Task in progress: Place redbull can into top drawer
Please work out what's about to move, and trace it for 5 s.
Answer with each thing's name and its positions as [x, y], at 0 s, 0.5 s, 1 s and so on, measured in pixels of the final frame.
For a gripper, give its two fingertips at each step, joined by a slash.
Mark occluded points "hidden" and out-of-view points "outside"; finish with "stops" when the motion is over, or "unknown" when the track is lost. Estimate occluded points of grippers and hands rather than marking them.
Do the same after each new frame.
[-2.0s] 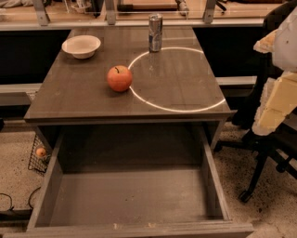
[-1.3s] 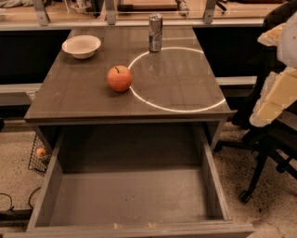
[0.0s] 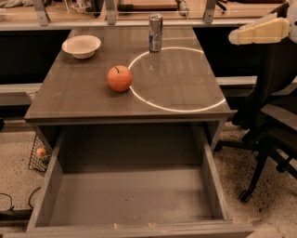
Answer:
robot gripper with yellow fingers: [231, 38]/[280, 0] [222, 39]/[276, 0] [192, 42]/[249, 13] [173, 41]/[223, 19] [158, 40]/[208, 21] [152, 38]/[199, 20] [147, 38]/[192, 20] [145, 38]/[188, 21] [145, 36]/[184, 20] [144, 35]/[182, 19] [142, 34]/[180, 19]

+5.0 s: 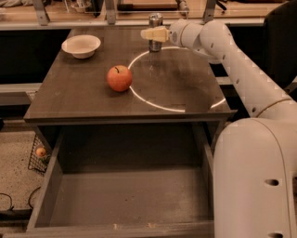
silver and blue Red Bull can: [155, 33] [155, 33] [155, 33] [155, 33] [154, 33] [152, 33] [150, 33] [156, 24] [167, 16] [177, 15] [186, 22]
robot gripper with yellow fingers: [142, 34]/[180, 19] [138, 34]/[175, 20] [137, 34]/[172, 22] [140, 33]/[166, 23] [145, 30]/[155, 26] [143, 30]/[154, 26] [142, 31]/[152, 26] [146, 21]/[158, 17] [157, 12]/[168, 8] [166, 10]/[177, 5] [173, 17]/[184, 12]

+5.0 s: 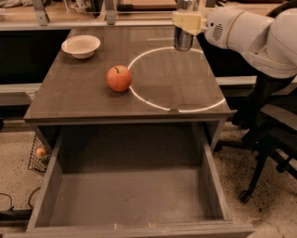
silver and blue Red Bull can: [186, 22] [191, 44] [192, 60] [191, 74] [190, 87] [182, 116] [174, 145] [162, 152] [155, 152] [146, 152] [133, 154]
robot gripper with yellow fingers: [173, 17]/[184, 12] [178, 41]/[189, 33] [178, 58]/[189, 49] [177, 73]/[188, 63] [175, 88]/[187, 77] [169, 119]/[178, 106] [162, 149]/[170, 134] [151, 156]/[159, 142] [144, 156]/[151, 142] [135, 157]/[142, 143] [123, 159]/[130, 144]

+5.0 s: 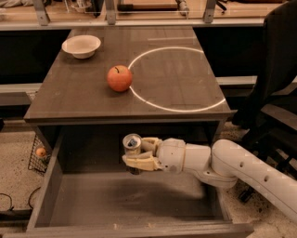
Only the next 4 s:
silver and blue Red Bull can: [133, 154] [135, 159] [138, 164] [139, 168] [139, 170] [139, 170] [139, 170] [140, 167] [143, 169]
robot gripper with yellow fingers: [123, 159]/[130, 144] [126, 163]/[132, 149] [128, 168]/[135, 154] [130, 172]/[136, 157] [130, 174]/[136, 159] [129, 174]/[136, 159] [129, 174]/[136, 159] [129, 177]/[140, 153] [127, 195]/[148, 144]

